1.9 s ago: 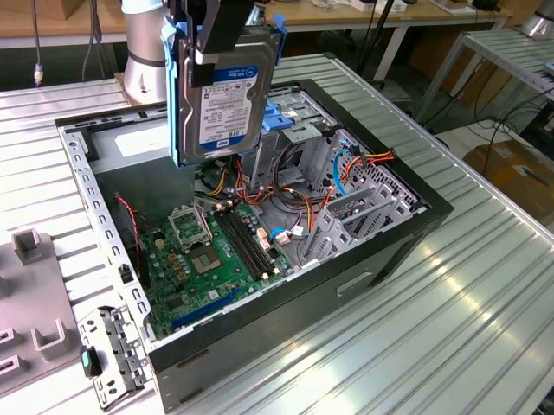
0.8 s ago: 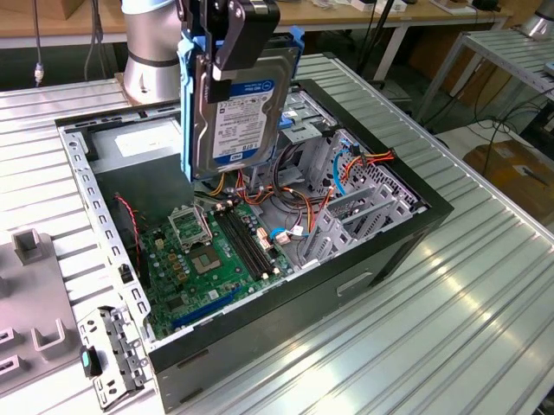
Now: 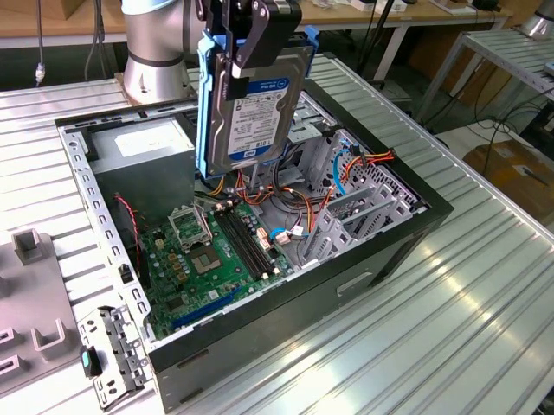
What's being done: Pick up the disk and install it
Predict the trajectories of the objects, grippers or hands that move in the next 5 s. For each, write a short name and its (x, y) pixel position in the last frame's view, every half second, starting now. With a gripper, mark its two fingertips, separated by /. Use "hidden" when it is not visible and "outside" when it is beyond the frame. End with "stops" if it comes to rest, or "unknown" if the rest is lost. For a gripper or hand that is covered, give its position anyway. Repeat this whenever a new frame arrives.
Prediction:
hard disk in blue caddy: (254, 105) (254, 105) (258, 106) (265, 108) (273, 110) (281, 111) (288, 113) (288, 113) (288, 113) (289, 114) (294, 119)
gripper: (223, 80)/(236, 96) (224, 80)/(237, 96) (225, 81)/(238, 97) (227, 83)/(240, 100) (233, 89)/(246, 106) (250, 87)/(264, 104) (261, 88)/(275, 104) (262, 88)/(276, 105) (262, 88)/(276, 105) (262, 89)/(277, 106) (267, 94)/(281, 110)

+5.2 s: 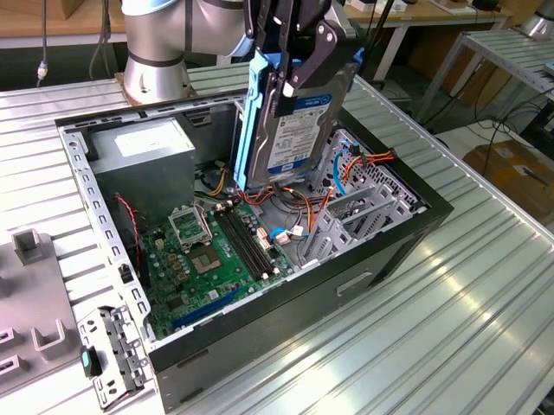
hard disk in blue caddy: (296, 121) (300, 122) (304, 121) (306, 121) (306, 121) (308, 122) (319, 127) (332, 133) (345, 139) (354, 144) (363, 148)
gripper: (268, 95)/(283, 112) (272, 96)/(286, 113) (279, 95)/(294, 112) (279, 95)/(294, 111) (279, 95)/(294, 111) (280, 95)/(295, 112) (290, 102)/(305, 120) (314, 103)/(330, 119) (328, 114)/(344, 131) (340, 123)/(355, 139) (354, 125)/(370, 141)

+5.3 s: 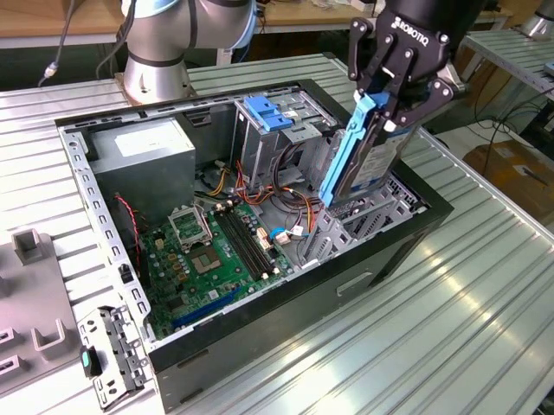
hard disk in blue caddy: (368, 150) (371, 154) (374, 158) (374, 161) (374, 162) (374, 163) stops
gripper: (362, 125)/(377, 140) (369, 128)/(384, 143) (369, 133)/(385, 148) (368, 135)/(384, 150) (368, 136)/(384, 151) (368, 138)/(384, 153) (367, 140)/(383, 155) stops

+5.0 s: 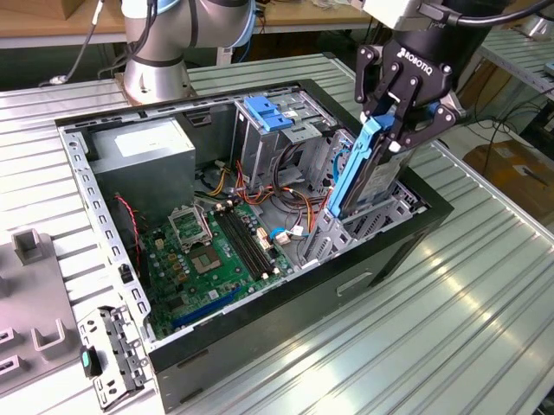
hard disk in blue caddy: (373, 167) (373, 168) (372, 169) (372, 169) (354, 207) (346, 223) stops
gripper: (367, 144)/(382, 158) (366, 146)/(381, 161) (366, 146)/(381, 161) (366, 146)/(381, 161) (361, 148)/(380, 167) (358, 156)/(376, 175) (357, 164)/(371, 178) (365, 175)/(365, 176) (368, 178)/(369, 178) (368, 182)/(368, 182) (365, 187)/(365, 187)

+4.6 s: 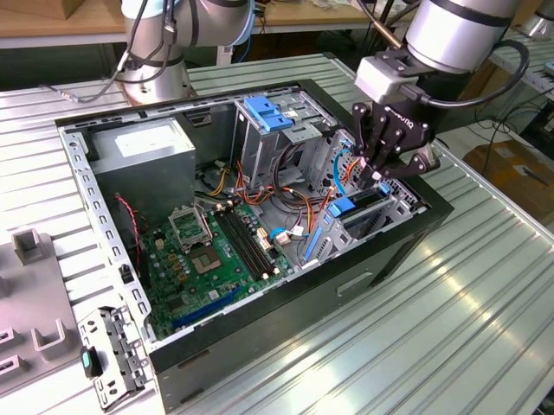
gripper: (367, 183)/(367, 183) (364, 188)/(365, 188) (362, 193)/(363, 193) (360, 198)/(361, 198) (363, 194)/(363, 194) (365, 189)/(365, 190) (365, 189)/(365, 189) (365, 189)/(365, 189) (368, 188)/(368, 188) (376, 184)/(376, 184) (378, 181)/(378, 181)

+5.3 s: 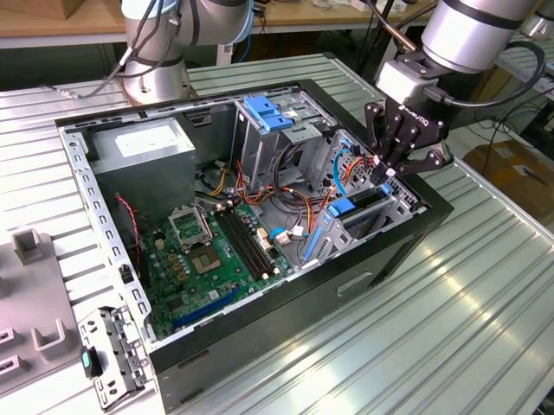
gripper: (380, 178)/(380, 179) (382, 176)/(382, 176) (386, 174)/(387, 174) (389, 172)/(390, 172) (391, 167)/(392, 167) (393, 166)/(393, 166) (395, 164)/(395, 165) (398, 161)/(398, 162) (399, 161)/(399, 161) (400, 158)/(401, 158) (401, 155)/(402, 155)

